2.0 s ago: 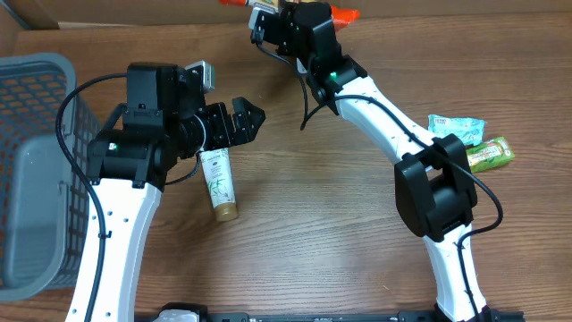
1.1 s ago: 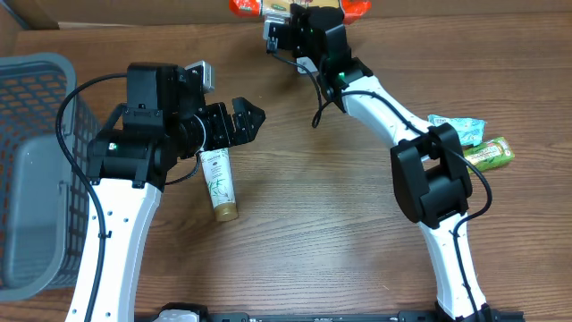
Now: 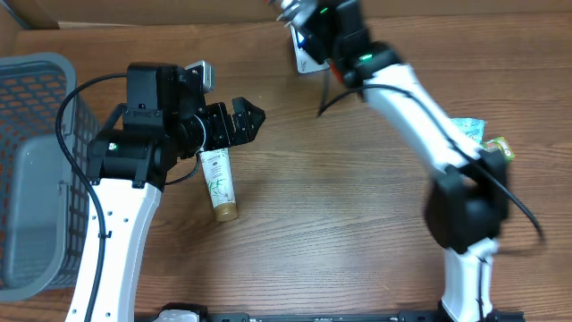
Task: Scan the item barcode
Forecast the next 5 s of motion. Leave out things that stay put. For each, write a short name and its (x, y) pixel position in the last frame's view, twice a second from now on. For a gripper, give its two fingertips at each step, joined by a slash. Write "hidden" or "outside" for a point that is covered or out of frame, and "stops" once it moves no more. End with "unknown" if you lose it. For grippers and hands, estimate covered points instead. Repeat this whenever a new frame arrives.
orange spaghetti packet: (309, 31) (427, 67) (465, 124) (473, 143) stops
white tube with gold cap: (219, 176) (219, 176) (219, 176) (219, 176) (219, 176) (219, 176) (219, 176) (219, 176) (248, 163) (259, 156) (257, 153)
robot's left gripper: (216, 128)/(258, 115) (216, 127)/(258, 115) (216, 128)/(258, 115) (216, 128)/(258, 115) (216, 127)/(258, 115) (206, 154)/(251, 143) (195, 180)/(195, 180) (200, 193)/(200, 193) (249, 180)/(249, 180) (242, 158)/(242, 158) (154, 101)/(202, 76)
robot's right gripper: (312, 17)/(313, 16) (440, 61)/(441, 61) (484, 116)/(487, 121) (451, 107)/(475, 135) (363, 114)/(393, 128) (358, 119)/(393, 130) (379, 115)/(414, 129) (382, 117)/(418, 131) (383, 117)/(418, 131) (351, 115)/(388, 119) (271, 148)/(304, 123)

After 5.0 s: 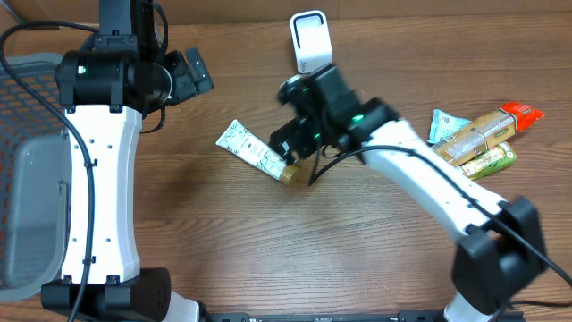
white tube with gold cap: (257, 153) (257, 153) (270, 157) (282, 161) (292, 165) (292, 165) (293, 165) (315, 156) (331, 140) (327, 148) (326, 150)
robot's right gripper: (271, 148)/(304, 123) (258, 173)/(280, 150) (269, 170)/(281, 160) (289, 180)/(296, 178) (288, 163)/(317, 159) (292, 170)/(309, 166) (295, 177)/(296, 177) (322, 165)/(323, 165) (344, 148)/(345, 148) (324, 166)/(338, 158) (303, 161)/(331, 148)

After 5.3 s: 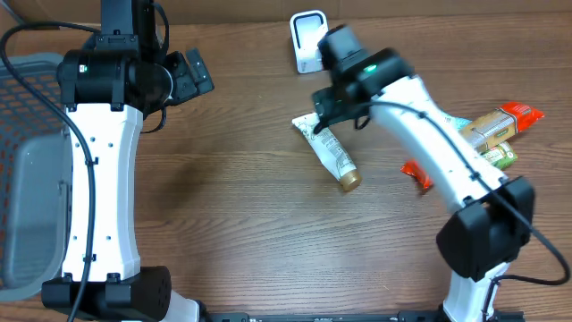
white tube with gold cap: (326, 150) (326, 150) (325, 152) (317, 159) (310, 166) (304, 171) stops
robot's right gripper: (326, 114)/(362, 103) (339, 140)/(348, 137) (337, 149)/(339, 149) (330, 162)/(330, 162) (319, 143)/(319, 143) (299, 166)/(299, 166) (294, 152)/(315, 145) (311, 170)/(342, 160) (309, 187)/(321, 184) (310, 186)/(313, 186) (311, 185)/(312, 185)

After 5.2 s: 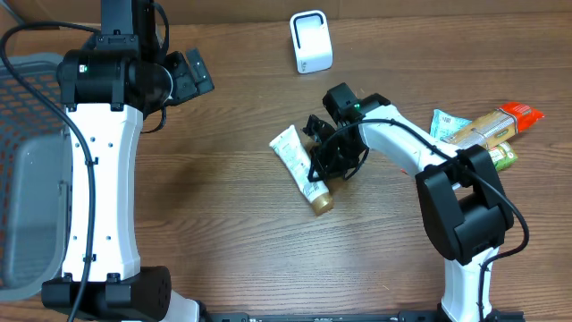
white tube with gold cap: (301, 170) (309, 166) (309, 167) (315, 155) (319, 145) (319, 144) (318, 144) (319, 145) (321, 155) (323, 165) (323, 155)
robot's right gripper: (312, 181)/(314, 180) (308, 161)/(324, 156) (286, 208)/(300, 201) (338, 175)/(353, 173) (357, 124)/(369, 126) (307, 148)/(327, 156) (319, 143)/(329, 147) (325, 151)/(326, 151) (339, 166)/(359, 163) (326, 178)/(338, 179) (327, 172)/(327, 172)

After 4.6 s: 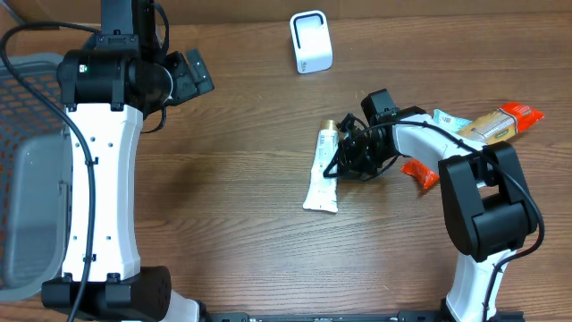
white tube with gold cap: (324, 167) (325, 143) (333, 97) (341, 51) hidden hidden (332, 17) (335, 26) (333, 36) (440, 71) (459, 116)
robot's right gripper: (328, 178)/(330, 178) (333, 170)/(334, 171) (329, 120)/(329, 120) (340, 70)/(340, 70) (339, 16)/(339, 16) (337, 1)/(337, 1) (341, 29)/(341, 29) (345, 33)/(345, 33) (337, 60)/(337, 60) (463, 81)/(463, 81) (456, 117)/(460, 121)

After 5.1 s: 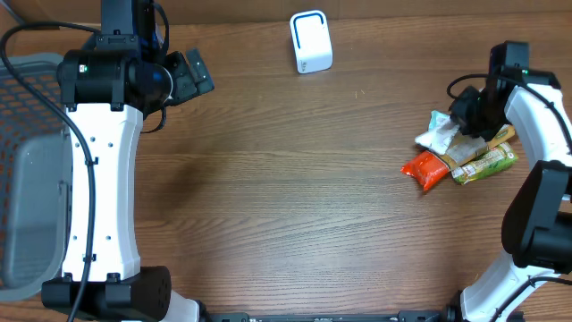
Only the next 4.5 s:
robot's left gripper: (155, 102)/(202, 78) (155, 102)/(202, 78) (155, 102)/(202, 78) (155, 102)/(202, 78) (154, 102)/(202, 78) (154, 102)/(202, 78) (155, 102)/(202, 78) (155, 102)/(202, 78) (128, 81)/(182, 56) (150, 145)/(210, 153)
robot's right gripper: (453, 121)/(459, 127) (459, 101)/(477, 117) (478, 75)/(523, 100) (478, 86)/(531, 103) (431, 155)/(481, 149) (412, 183)/(457, 174) stops

